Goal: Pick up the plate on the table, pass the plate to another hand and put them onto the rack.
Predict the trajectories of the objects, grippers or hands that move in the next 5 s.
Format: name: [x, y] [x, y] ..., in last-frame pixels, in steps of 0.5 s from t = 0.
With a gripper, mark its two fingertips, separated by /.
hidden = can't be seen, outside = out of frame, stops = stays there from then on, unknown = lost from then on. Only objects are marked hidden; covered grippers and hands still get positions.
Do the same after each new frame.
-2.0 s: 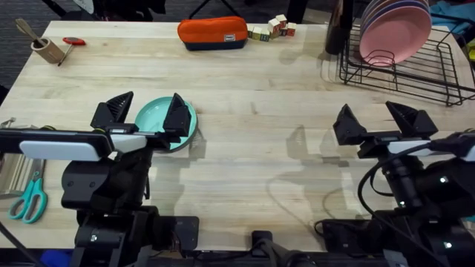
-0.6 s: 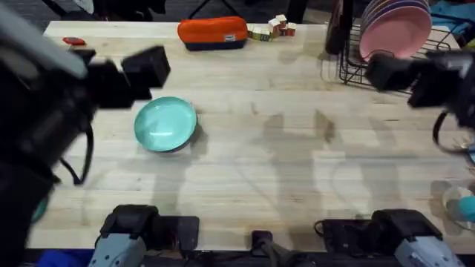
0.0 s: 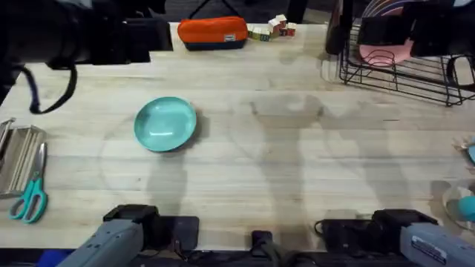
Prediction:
teal plate: [165, 124] [165, 124] [165, 124] [165, 124] [165, 124] [165, 124] [162, 123] [161, 120] [168, 113] [183, 102] [199, 91]
robot's left gripper: [103, 43]/[155, 41] [96, 65]/[145, 59] [83, 95]/[127, 79] [93, 109]/[130, 92] [113, 127]/[145, 111] [120, 131]/[149, 116] [125, 128]/[145, 117] [137, 120]/[137, 120] [132, 106]/[132, 106] [130, 91]/[131, 91] [153, 86]/[153, 86]
robot's right gripper: [364, 28]/[410, 27] [365, 26]/[410, 25] [365, 24]/[411, 23] [365, 23]/[412, 22] [366, 20]/[412, 19] [368, 13]/[416, 12] [368, 13]/[416, 12] [368, 13]/[416, 12] [368, 13]/[416, 12] [368, 13]/[416, 12] [362, 15]/[407, 14]

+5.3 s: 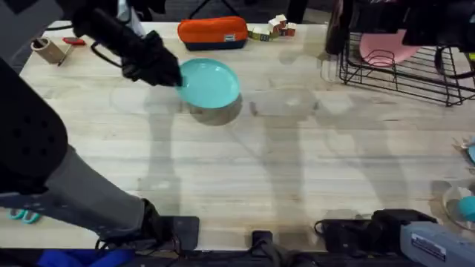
teal plate: [208, 84] [232, 78] [251, 74] [252, 73] [252, 73] [252, 73] [252, 73] [252, 73] [251, 73] [251, 77] [281, 65]
robot's left gripper: [178, 82]/[178, 82] [215, 66]/[215, 66] [222, 66]/[222, 66] [222, 66]/[222, 66] [222, 66]/[222, 66] [222, 66]/[222, 66] [222, 66]/[222, 66] [222, 66]/[222, 66] [222, 66]/[222, 66] [215, 69]/[229, 63] [205, 75]/[233, 60]
robot's right gripper: [356, 17]/[397, 20] [347, 6]/[382, 21] [306, 20]/[337, 37] [282, 46]/[310, 60] [270, 64]/[298, 76] [270, 67]/[296, 78] [270, 67]/[296, 78] [272, 69]/[293, 78] [278, 71]/[283, 73] [280, 72]/[280, 72] [284, 71]/[284, 71]

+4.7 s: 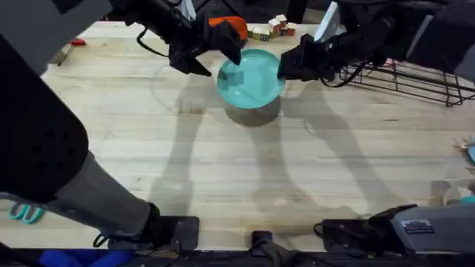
teal plate: [251, 79] [302, 57] [352, 35] [403, 13] [422, 8] [442, 4] [451, 7] [442, 17] [421, 18] [408, 27] [398, 37]
robot's left gripper: [211, 72]/[236, 60] [193, 76]/[220, 59] [138, 46]/[168, 24] [133, 46]/[163, 23] [134, 49]/[164, 26] stops
robot's right gripper: [280, 72]/[280, 72] [285, 70]/[285, 70] [359, 12]/[359, 12] outside outside outside outside outside outside outside [406, 15]/[406, 15]

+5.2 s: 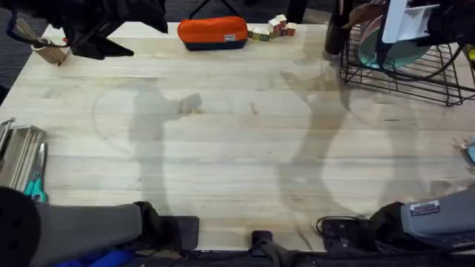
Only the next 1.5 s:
robot's right gripper: [403, 20]/[404, 18] [403, 23]/[406, 14] [410, 19]/[414, 8] [421, 31]/outside

